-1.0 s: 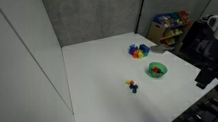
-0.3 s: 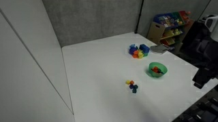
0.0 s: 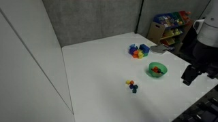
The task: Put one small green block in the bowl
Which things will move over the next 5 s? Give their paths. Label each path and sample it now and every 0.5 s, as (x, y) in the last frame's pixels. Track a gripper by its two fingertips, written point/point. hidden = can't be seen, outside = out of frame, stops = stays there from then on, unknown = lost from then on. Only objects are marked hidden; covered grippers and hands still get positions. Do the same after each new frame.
small green block: (135, 91) (135, 91) (135, 91) (135, 91) (135, 91) (135, 91) (135, 91) (135, 91) (134, 90) (134, 89) (134, 81)
gripper: (202, 72)/(188, 83) (182, 71)/(169, 79) (165, 73)/(153, 79) (154, 81)/(143, 86) (148, 85)/(136, 89) (144, 87)/(133, 90) (142, 89)/(131, 92) (140, 90)/(129, 91) (137, 90)/(131, 90) (135, 88)/(131, 88) (136, 80)/(132, 80)

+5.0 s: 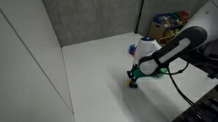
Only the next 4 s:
small green block: (134, 81) (142, 73) (149, 70) (154, 70) (159, 70) stops
gripper: (136, 80)/(132, 80) (143, 71)/(140, 71) (153, 67)/(150, 67) (158, 66)/(154, 66) (162, 66)/(152, 66) (160, 65)/(149, 67) (162, 64)/(151, 67) (169, 58)/(159, 63) (178, 49)/(166, 55)

